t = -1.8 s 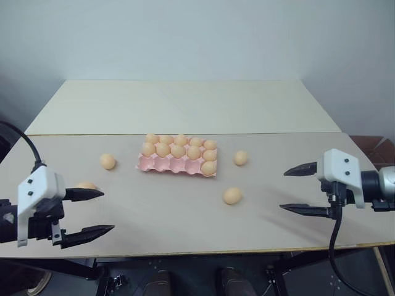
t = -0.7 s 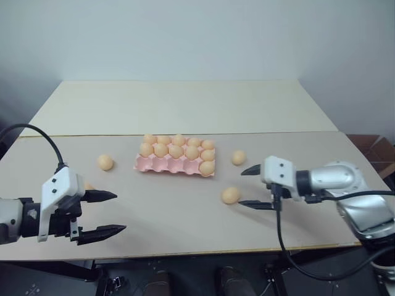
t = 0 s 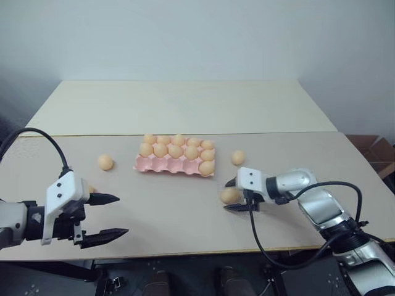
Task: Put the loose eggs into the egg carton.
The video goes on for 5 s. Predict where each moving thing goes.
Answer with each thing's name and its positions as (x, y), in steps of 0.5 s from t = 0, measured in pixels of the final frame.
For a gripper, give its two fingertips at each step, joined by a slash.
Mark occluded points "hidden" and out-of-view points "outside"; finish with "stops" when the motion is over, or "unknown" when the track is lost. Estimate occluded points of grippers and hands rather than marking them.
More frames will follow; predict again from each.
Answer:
beige egg: (230, 196) (228, 190) (214, 181) (200, 172) (192, 166) stops
beige egg: (239, 158) (239, 158) hidden hidden hidden (239, 158) (239, 158) (239, 158) (238, 157) (218, 145) (187, 146)
right gripper: (225, 186)/(223, 207) (222, 181)/(221, 197) (213, 169)/(210, 189) (203, 157)/(199, 180) (217, 156)/(211, 182) (263, 169)/(251, 193) (258, 163)/(246, 182) (240, 152)/(229, 165) (236, 151)/(227, 163) (217, 137)/(208, 151) (185, 137)/(178, 153)

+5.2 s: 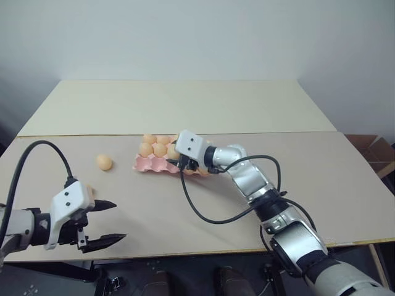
beige egg: (175, 152) (172, 165) (176, 165) stops
beige egg: (83, 191) (83, 191) (83, 191) (83, 191) (83, 191) (83, 191) (100, 181) (141, 158) (159, 158) (160, 161) (160, 162)
left gripper: (117, 205)/(127, 235) (115, 207)/(126, 236) (72, 191)/(97, 209) (54, 189)/(84, 200) (64, 181)/(93, 187) (77, 183)/(101, 189) (97, 175)/(115, 181) (146, 151)/(157, 162) (162, 143)/(173, 157) (127, 148)/(146, 163) (97, 158)/(122, 167)
right gripper: (172, 143)/(166, 160) (172, 147)/(165, 170) (204, 146)/(197, 175) (222, 153)/(212, 180) (231, 157)/(220, 183) (240, 158)/(228, 184) (242, 158)/(229, 183) (245, 156)/(230, 180) (249, 158)/(233, 182) (251, 159)/(235, 182) (247, 160)/(232, 183)

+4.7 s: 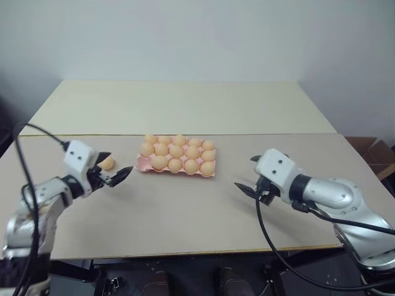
beige egg: (106, 162) (106, 162) (108, 161) (110, 160) (109, 161) (110, 158) (124, 152) (144, 154) (144, 162) stops
left gripper: (112, 153)/(133, 166) (88, 161)/(114, 167) (84, 159)/(110, 160) (102, 149)/(124, 151) (107, 155)/(123, 157) (109, 154)/(122, 156) (127, 146)/(138, 148) (148, 144)/(160, 148) (136, 151)/(156, 160) (119, 170)/(135, 190) (110, 184)/(123, 207)
right gripper: (250, 159)/(234, 183) (245, 161)/(230, 184) (242, 161)/(228, 185) (245, 162)/(230, 186) (248, 164)/(232, 187) (248, 164)/(232, 187) (248, 164)/(232, 188) (248, 166)/(232, 188) (249, 166)/(233, 189) (255, 169)/(242, 196) (264, 173)/(254, 206)

